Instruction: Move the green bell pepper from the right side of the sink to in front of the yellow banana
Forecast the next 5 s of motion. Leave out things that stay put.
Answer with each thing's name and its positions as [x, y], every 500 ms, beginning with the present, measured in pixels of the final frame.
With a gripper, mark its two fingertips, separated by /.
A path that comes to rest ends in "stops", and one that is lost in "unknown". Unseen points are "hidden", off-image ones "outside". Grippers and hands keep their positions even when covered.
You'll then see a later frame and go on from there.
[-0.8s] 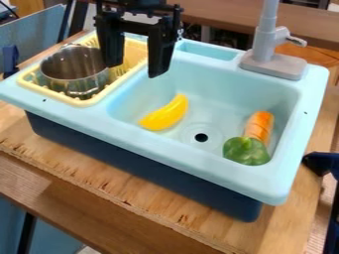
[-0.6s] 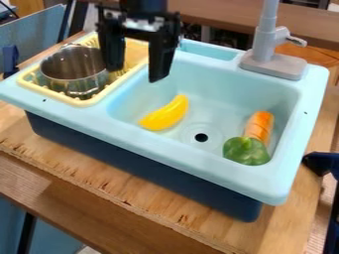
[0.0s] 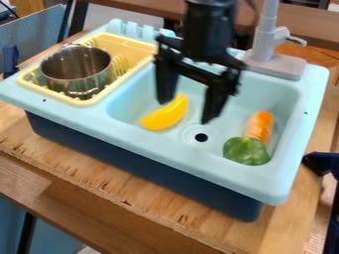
green bell pepper: [246, 156] [246, 156] [246, 156] [246, 156] [244, 156] [243, 155] [225, 139] [195, 125] [171, 122] [171, 125] [173, 131]
black robot gripper: [165, 102]/[209, 121] [189, 116]/[233, 137] [204, 121]/[246, 145] [217, 126]/[257, 152] [228, 135]/[248, 147] [233, 139]/[243, 145] [213, 118]/[222, 123] [183, 102]/[192, 106] [160, 100]/[169, 104] [161, 105]/[169, 108] [153, 75]/[173, 85]

